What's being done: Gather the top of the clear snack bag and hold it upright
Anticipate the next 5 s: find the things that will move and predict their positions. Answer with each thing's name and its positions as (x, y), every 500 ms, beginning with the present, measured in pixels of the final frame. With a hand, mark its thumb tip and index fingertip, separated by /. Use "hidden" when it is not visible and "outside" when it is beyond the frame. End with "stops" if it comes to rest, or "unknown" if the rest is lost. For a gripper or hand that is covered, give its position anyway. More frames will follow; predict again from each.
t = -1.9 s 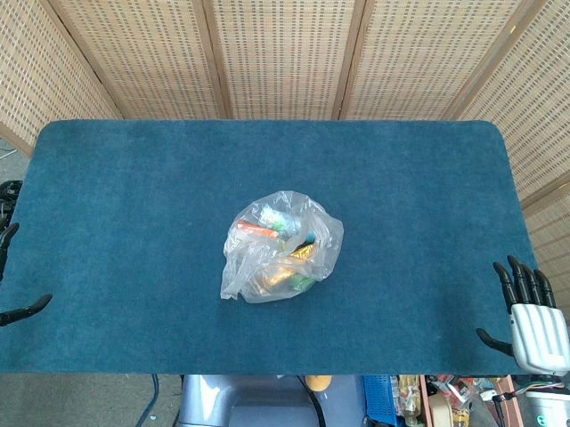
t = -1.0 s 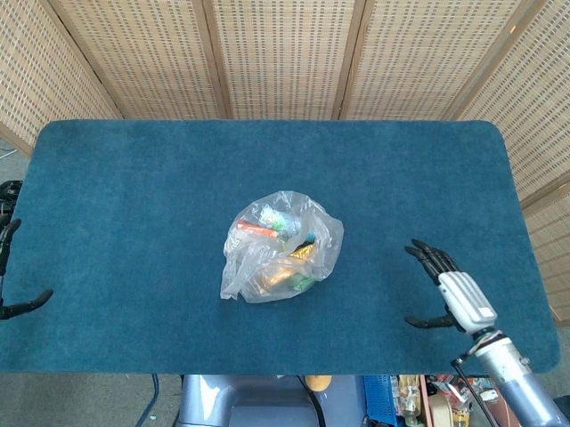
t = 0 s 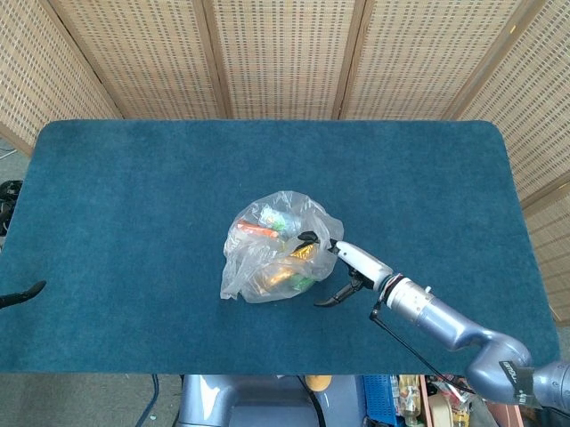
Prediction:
left robot hand: (45, 282)/(7, 212) (41, 280)/(3, 211) (41, 280)/(3, 211) (43, 280)/(4, 210) (45, 280)/(7, 210) (47, 279)/(10, 209) (68, 271)/(47, 201) (126, 263)/(138, 211) (186, 265)/(221, 236) (222, 270)/(253, 256) (237, 273)/(267, 259)
right robot hand: (314, 304)/(297, 238) (292, 290)/(278, 233) (291, 271)/(276, 220) (294, 263)/(274, 241) (293, 243)/(273, 236) (284, 230)/(270, 232) (287, 232)/(275, 240) (296, 233)/(285, 246) (302, 228)/(293, 246) (306, 223)/(298, 240) (306, 234)/(295, 238)

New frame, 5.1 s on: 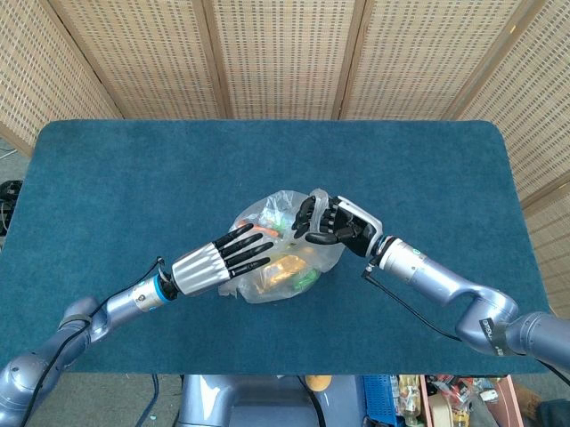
left robot hand: (240, 273)/(270, 260) (255, 272)/(274, 262) (260, 266)/(263, 262) (249, 248)/(240, 260) (234, 219)/(223, 221) (253, 201)/(242, 146) (274, 188)/(272, 131) (290, 183)/(295, 125) (299, 183)/(307, 125) stops
right robot hand: (305, 237)/(295, 238) (307, 236)/(296, 237) (308, 237)/(296, 238) (310, 236)/(298, 238) (309, 236)/(297, 238) (302, 237)/(291, 236) (294, 234)/(283, 230) (283, 230)/(281, 221) (276, 230)/(269, 216) (274, 231)/(262, 217) (276, 233)/(260, 217)

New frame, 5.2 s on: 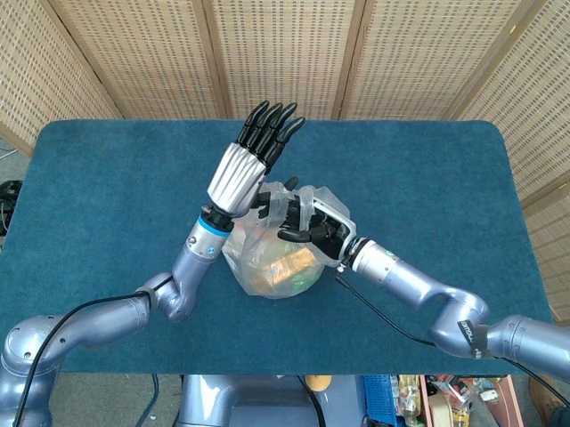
left robot hand: (297, 178)/(304, 119) (296, 173)/(304, 114) (296, 177)/(304, 119) (295, 181)/(303, 120) (286, 188)/(296, 117) (278, 196)/(289, 120) (268, 199)/(274, 119) (235, 187)/(230, 102) (184, 168)/(167, 85) (154, 171)/(132, 91) (127, 185)/(99, 109)
right robot hand: (278, 234)/(259, 216) (286, 236)/(266, 220) (291, 229)/(270, 217) (292, 232)/(272, 224) (294, 234)/(276, 229) (297, 231)/(279, 228) (297, 229)/(281, 225) (295, 224)/(279, 218) (288, 215)/(272, 207) (285, 204)/(271, 197) (285, 198)/(278, 207)

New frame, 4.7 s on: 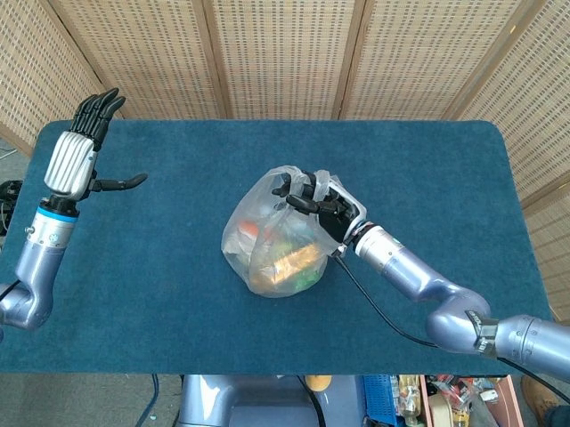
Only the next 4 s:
clear plastic snack bag: (281, 233) (282, 234) (283, 234) (286, 235) (287, 235) (288, 235) (289, 232) (289, 224) (293, 216)
left robot hand: (146, 175)/(124, 98) (114, 192)/(83, 117) (90, 212)/(53, 141) (72, 225)/(28, 158) (60, 235)/(10, 170) (56, 238)/(3, 175) (55, 240)/(3, 178) (57, 251)/(14, 187) (58, 256)/(19, 191)
right robot hand: (287, 198)/(273, 192) (284, 198)/(282, 216) (286, 197)/(298, 220) (285, 194)/(313, 218) (287, 189)/(325, 216) (293, 182)/(329, 215) (293, 172)/(327, 207) (282, 158)/(323, 192) (274, 135)/(322, 173)

